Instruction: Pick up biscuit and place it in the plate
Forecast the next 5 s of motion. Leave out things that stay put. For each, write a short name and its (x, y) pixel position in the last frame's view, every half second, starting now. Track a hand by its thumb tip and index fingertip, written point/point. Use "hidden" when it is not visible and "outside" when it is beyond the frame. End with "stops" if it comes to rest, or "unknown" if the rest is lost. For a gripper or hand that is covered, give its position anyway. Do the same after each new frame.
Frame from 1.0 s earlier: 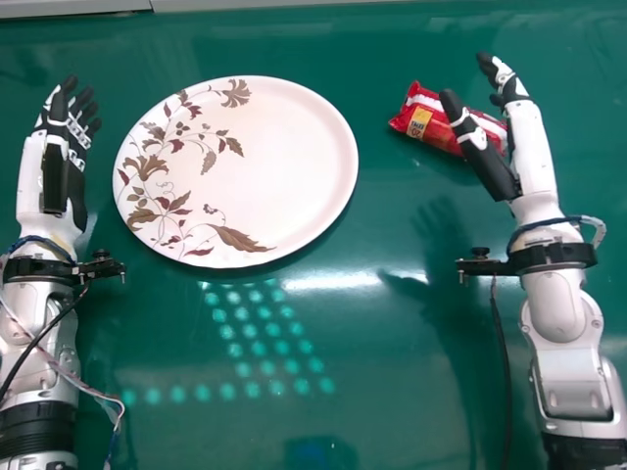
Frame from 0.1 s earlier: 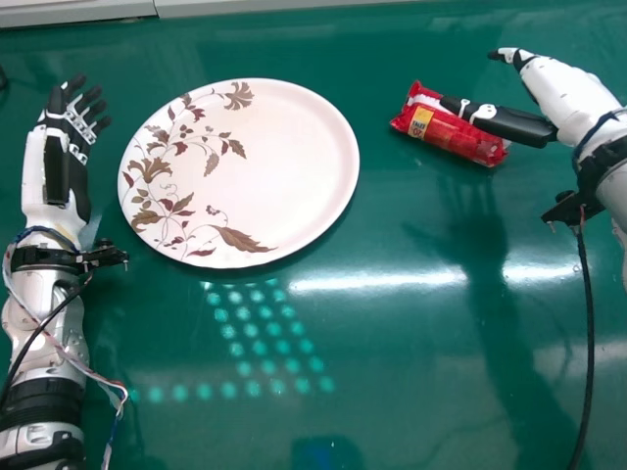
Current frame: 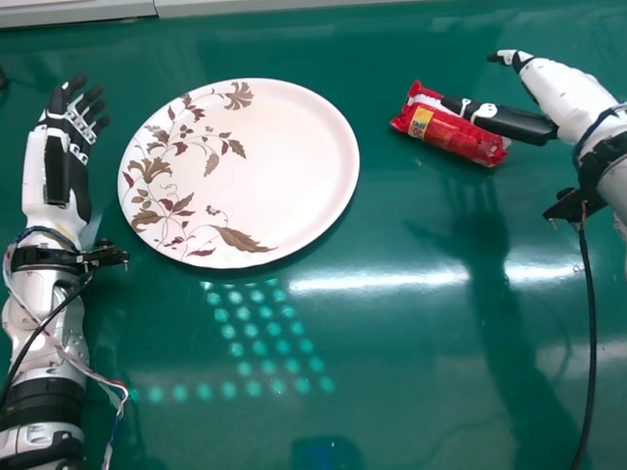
red biscuit packet: (451, 124) (451, 124) (451, 124) (451, 124) (453, 121) (457, 109) (446, 102) (398, 68) (299, 59) (222, 76) (219, 100)
left robot hand: (57, 88)/(82, 75) (62, 87)/(86, 75) (69, 84)/(91, 73) (68, 82)/(92, 71) (64, 81)/(92, 69) (58, 78)/(89, 65) (58, 77)/(88, 63) (59, 77)/(90, 63) (68, 75)/(98, 64) (76, 67)/(105, 56) (81, 66)/(102, 50)
right robot hand: (442, 100)/(488, 58) (424, 129)/(466, 91) (415, 143)/(458, 102) (420, 148)/(461, 103) (432, 150)/(468, 101) (449, 140)/(470, 98) (438, 134)/(461, 91) (384, 97)/(419, 55) (288, 92)/(324, 47) (215, 107)/(248, 63) (213, 127)/(241, 84)

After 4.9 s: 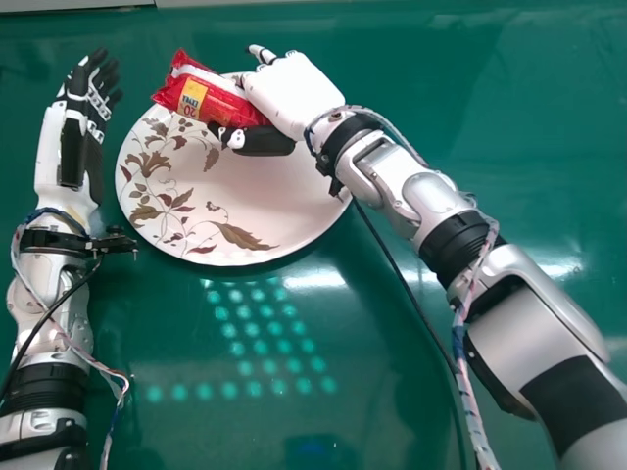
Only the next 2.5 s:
red biscuit packet: (216, 98) (233, 107) (245, 131) (246, 132) stops
left robot hand: (80, 67)/(104, 51) (81, 66)/(97, 48) (77, 67)/(94, 49) (82, 67)/(99, 51) (94, 76)/(108, 55) (97, 79)/(118, 62)
right robot hand: (210, 125)/(238, 82) (224, 131)/(254, 90) (238, 148)/(260, 89) (247, 148)/(269, 85) (339, 62)/(335, 33) (457, 48)/(430, 31)

